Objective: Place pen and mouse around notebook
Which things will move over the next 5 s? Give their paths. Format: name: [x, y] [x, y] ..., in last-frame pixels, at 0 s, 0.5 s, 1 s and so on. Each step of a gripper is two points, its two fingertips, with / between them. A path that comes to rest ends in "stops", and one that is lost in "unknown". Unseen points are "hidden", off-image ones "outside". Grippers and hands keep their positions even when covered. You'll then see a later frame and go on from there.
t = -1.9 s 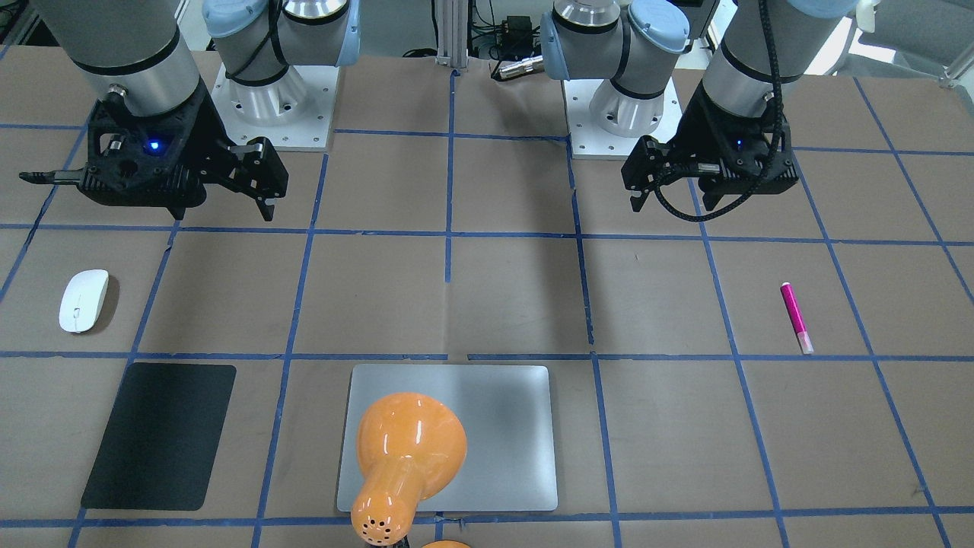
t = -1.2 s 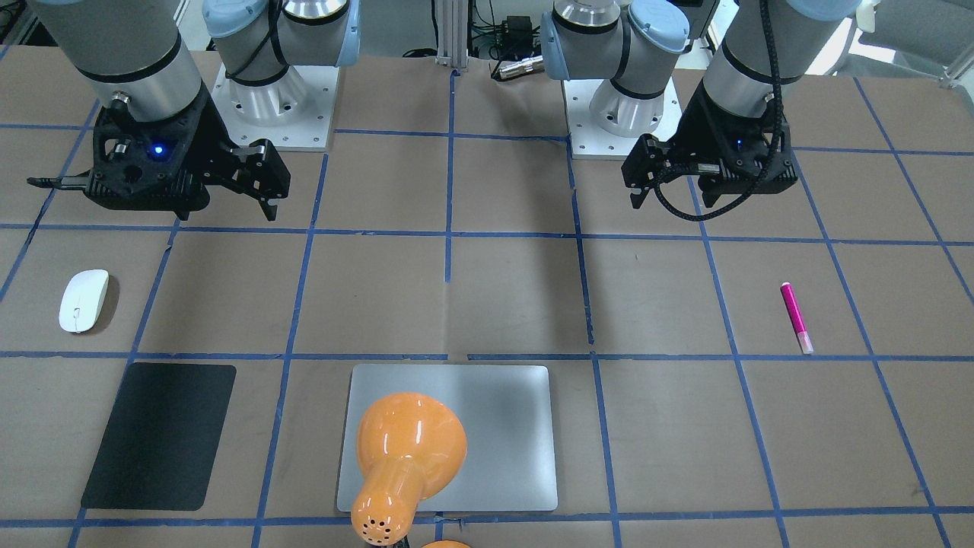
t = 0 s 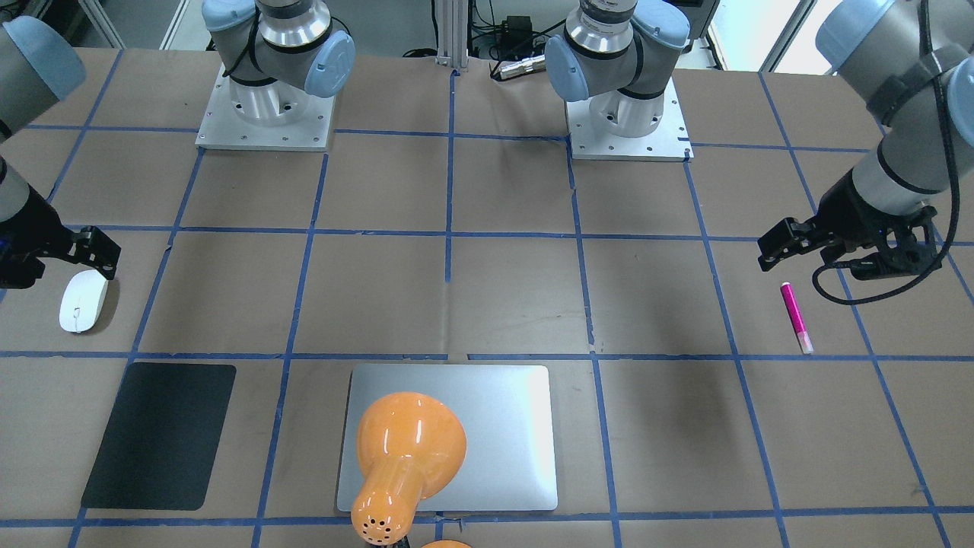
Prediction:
white computer mouse: [84, 300] [84, 300] [84, 300] [84, 300] [80, 301] [77, 301] [57, 308] [88, 356] [140, 407] [151, 419] [155, 422]
robot's left gripper: [819, 260]/[762, 266] [850, 295]/[796, 300] [837, 316]/[786, 318] [829, 329]/[779, 328] [827, 329]/[782, 328] [820, 329]/[785, 329] [816, 328]/[784, 328] [811, 327]/[784, 327] [799, 324]/[790, 324] [806, 320]/[798, 320] [824, 323]/[816, 325]
robot's right gripper: [112, 274]/[46, 273] [114, 293]/[54, 294] [114, 296]/[56, 298] [115, 296]/[57, 299] [118, 297]/[60, 301] [109, 300]/[70, 302] [80, 301]/[39, 302] [116, 349]/[72, 350] [167, 413]/[126, 413] [179, 417]/[141, 416] [183, 428]/[126, 427]

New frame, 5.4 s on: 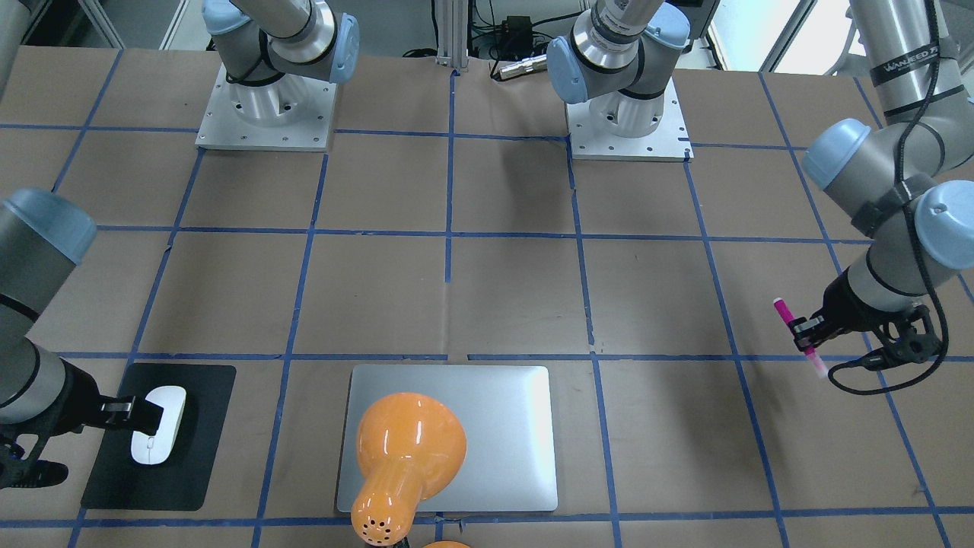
pink pen: [801, 338] [704, 346] [621, 347] [544, 344] [467, 341] [459, 329] [453, 317] stops
robot's left gripper: [807, 342]/[798, 344] [719, 355]/[712, 359] [610, 347]/[604, 353] [525, 341]/[521, 349] [476, 341]/[473, 349] [464, 322]/[462, 329] [464, 315]/[462, 322] [461, 310]/[459, 318] [461, 302]/[456, 322] [483, 294]/[460, 336] [541, 311]/[502, 345]
robot's right gripper: [157, 427]/[90, 425] [199, 327]/[120, 329] [253, 217]/[171, 221] [270, 210]/[190, 213] [267, 218]/[187, 222] [267, 218]/[187, 222] [265, 220]/[184, 224] [264, 220]/[183, 224] [264, 221]/[183, 225] [260, 223]/[179, 226] [254, 225]/[173, 227]

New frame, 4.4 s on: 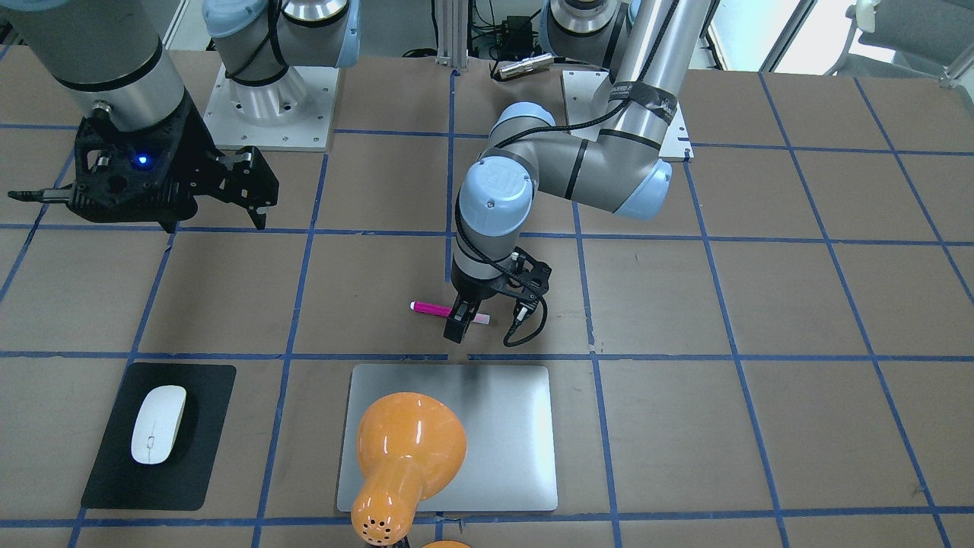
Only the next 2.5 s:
robot's left gripper: [478, 292]/[458, 334] [535, 310]/[497, 345] [605, 310]/[553, 330] [672, 271]/[611, 281] [712, 243]/[643, 244] [714, 222]/[644, 221]

